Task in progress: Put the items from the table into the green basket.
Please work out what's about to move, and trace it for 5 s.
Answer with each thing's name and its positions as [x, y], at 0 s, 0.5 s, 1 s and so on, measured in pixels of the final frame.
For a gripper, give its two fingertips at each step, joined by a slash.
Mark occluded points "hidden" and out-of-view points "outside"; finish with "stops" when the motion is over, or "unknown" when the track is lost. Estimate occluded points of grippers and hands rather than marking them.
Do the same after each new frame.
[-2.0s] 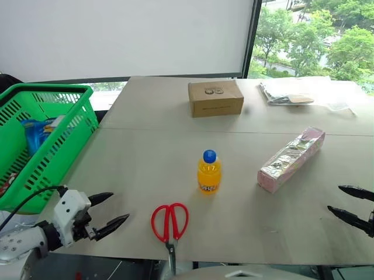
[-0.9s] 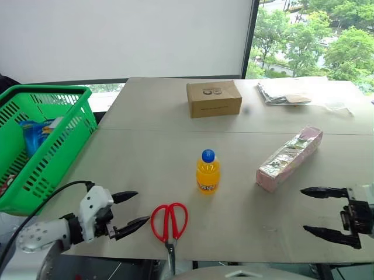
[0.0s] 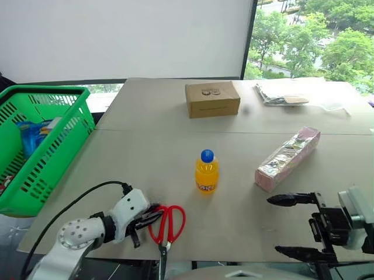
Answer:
red-handled scissors: [166, 233] [161, 226] [151, 153] [144, 96] [138, 114] [136, 118] [134, 121] [134, 121] [131, 121] [130, 120] [150, 113]
orange soda bottle: [207, 173] [205, 173] [207, 173] [211, 174] [209, 173] [207, 172] [205, 171] [203, 169] [195, 160] [67, 61] [0, 112]
long pink snack package: [288, 159] [285, 158] [289, 160] [293, 162] [291, 160] [288, 159] [285, 156] [285, 156] [282, 155] [283, 156] [300, 164]
left gripper: [161, 205]/[164, 212] [151, 200]/[154, 204] [135, 137]/[138, 141] [129, 83]/[133, 86] [126, 102]/[147, 103] [169, 139]/[178, 155] [198, 160]/[203, 184] [208, 160]/[215, 185] [202, 154]/[209, 174] [85, 69]/[98, 77] [4, 107]/[12, 112]
right gripper: [266, 200]/[275, 248] [265, 195]/[273, 243] [269, 140]/[265, 173] [268, 95]/[253, 115] [269, 113]/[255, 135] [268, 146]/[262, 172] [264, 169]/[263, 199] [261, 163]/[258, 193] [255, 155]/[254, 187] [217, 88]/[204, 114] [192, 78]/[179, 103]

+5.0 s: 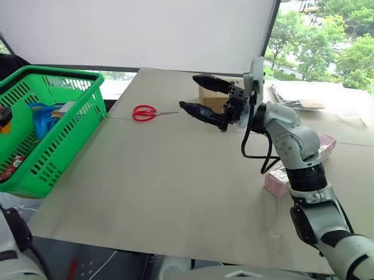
red-handled scissors: [150, 113] [154, 113] [144, 116] [114, 131] [103, 135] [131, 124] [131, 124] [129, 125] stops
orange soda bottle: [0, 112] [11, 151] [7, 177] [7, 211] [2, 223] hidden hidden hidden [20, 194] stops
long pink snack package: [300, 164] [302, 166] [295, 163] [264, 150] [259, 150] [279, 155] [282, 157] [283, 153] [226, 101] [202, 80] [196, 75]
left gripper: [4, 107]/[12, 112] [68, 87]/[89, 90] [212, 98]/[224, 114] [257, 109]/[274, 128] [198, 117]/[207, 139] [170, 121]/[182, 146] [173, 122]/[185, 147] [176, 117]/[189, 142] [185, 100]/[200, 120] [182, 97]/[195, 106] [195, 107]/[203, 112]
right gripper: [192, 78]/[179, 103] [224, 91]/[209, 113] [276, 117]/[259, 132] [316, 136]/[291, 141] [294, 128]/[271, 125] [298, 136]/[272, 134] [299, 145]/[277, 143] [293, 144]/[278, 143] [230, 81]/[226, 82] [208, 61]/[204, 61] [199, 54]/[194, 52]

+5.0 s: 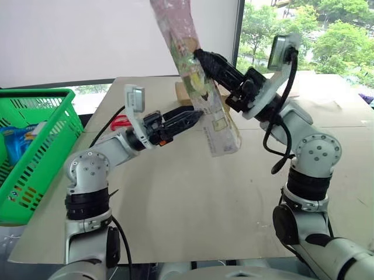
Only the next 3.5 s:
red-handled scissors: [127, 123] [127, 123] [128, 122] [128, 122] [131, 120] [135, 119] stops
orange soda bottle: [20, 194] [20, 194] [21, 193] [21, 192] [22, 189] [27, 185] [31, 182] hidden
long pink snack package: [196, 75] [187, 76] [136, 69] [84, 61] [13, 63] [19, 96] [26, 129] [27, 142]
left gripper: [195, 107]/[203, 112] [200, 105]/[206, 108] [144, 93]/[150, 96] [88, 81]/[94, 83] [11, 82]/[16, 84] [30, 82]/[45, 87] [49, 82]/[73, 90] [103, 108]/[121, 117]
right gripper: [199, 54]/[194, 52] [195, 57]/[190, 59] [201, 73]/[195, 84] [207, 89]/[200, 108] [213, 101]/[206, 128] [218, 105]/[210, 131] [222, 109]/[213, 133] [236, 123]/[225, 143]

